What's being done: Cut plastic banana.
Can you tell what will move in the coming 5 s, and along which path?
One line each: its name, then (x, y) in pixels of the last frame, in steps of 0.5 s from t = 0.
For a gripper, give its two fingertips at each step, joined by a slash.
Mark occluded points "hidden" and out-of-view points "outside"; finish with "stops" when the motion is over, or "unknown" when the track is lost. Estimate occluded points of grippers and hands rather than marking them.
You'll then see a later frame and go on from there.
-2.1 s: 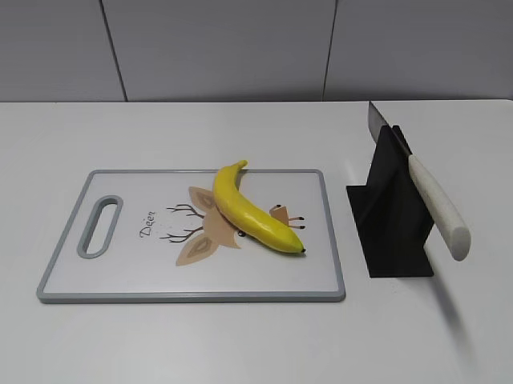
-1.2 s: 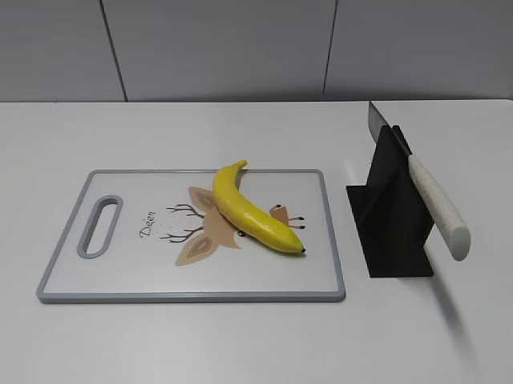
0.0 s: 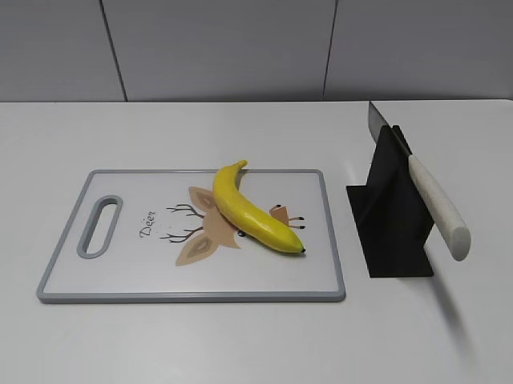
white-handled knife: (418, 176) (418, 176) (418, 176) (418, 176) (418, 176) (418, 176) (419, 176) (430, 148) (441, 111) (429, 90) (401, 81)
robot's right gripper: outside outside outside (499, 178)/outside (423, 216)/(479, 208) (419, 236)/(472, 227) (425, 238)/(446, 236) (439, 205)/(457, 204) (465, 170)/(485, 168) (490, 151)/(510, 147) (492, 125)/(507, 116)

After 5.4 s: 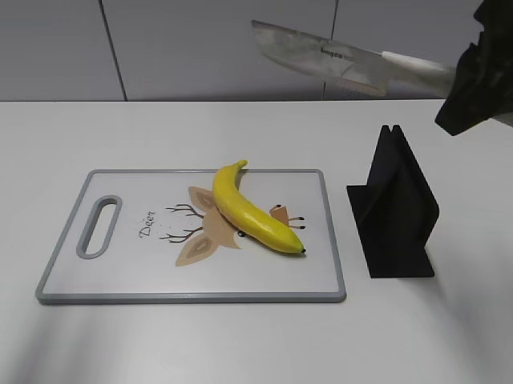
white-handled knife: (378, 74) (335, 84) (292, 94) (266, 101) (254, 107) (255, 125) (261, 148) (257, 168) (253, 186) (252, 166) (252, 126)
robot's left gripper: outside (28, 10)/(49, 67) (129, 59)/(125, 115) (167, 86)/(162, 132) (173, 109)/(172, 120) (178, 146)/(178, 148) (193, 159)/(193, 159) (198, 185)/(198, 185) (205, 212)/(205, 212) (200, 182)/(200, 182) (202, 119)/(200, 156)
robot's right gripper: (449, 125)/(460, 114) (407, 127)/(410, 115) (363, 120)/(362, 109) (347, 132)/(345, 120) (333, 124)/(331, 113) (328, 152)/(325, 141) (334, 163)/(331, 154) (327, 185)/(325, 176) (325, 212)/(323, 204) (323, 183)/(321, 175) (330, 151)/(328, 142)

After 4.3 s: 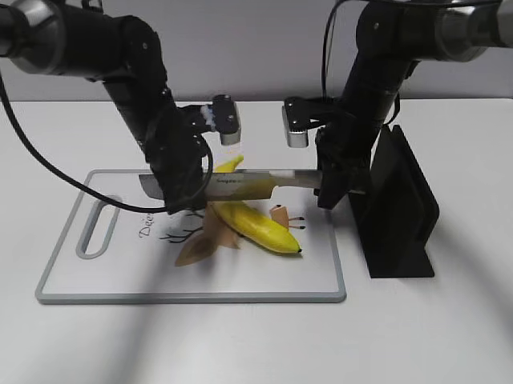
white-handled knife: (252, 184) (252, 143) (263, 111) (294, 96) (330, 67) (368, 66) (400, 77) (442, 92) (469, 115) (464, 133) (453, 146)
robot's left gripper: (204, 207)/(204, 207) (200, 151)/(199, 163) (193, 81)/(195, 126) (154, 22)/(169, 70) (95, 22)/(124, 62) (6, 44)/(51, 70) outside outside outside outside outside
robot's right gripper: (325, 206)/(323, 198) (326, 168)/(324, 160) (335, 134)/(334, 125) (363, 121)/(364, 111) (395, 97)/(401, 87) (426, 113)/(437, 105) (445, 123)/(461, 118) (491, 163)/(509, 160) (505, 203)/outside (467, 211)/(488, 211) (463, 207)/(484, 207)

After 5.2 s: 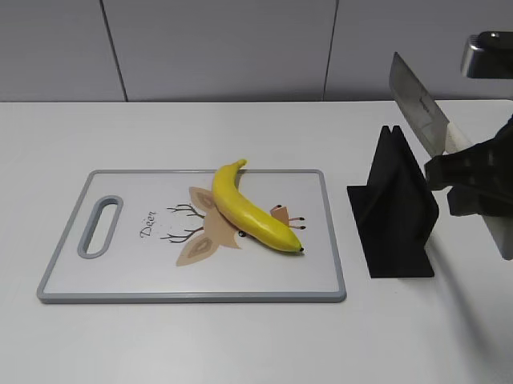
white-handled knife: (448, 152) (434, 165) (430, 164) (438, 160) (434, 172) (427, 186) (426, 188) stops
robot's right gripper: (460, 205)/(481, 205) (443, 219)/(462, 219) (439, 217)/(458, 217) (447, 206)/(467, 206) (440, 221)/(460, 220) (435, 234)/(453, 233) (419, 233)/(463, 230) (394, 177)/(460, 174) (492, 219)/outside outside outside

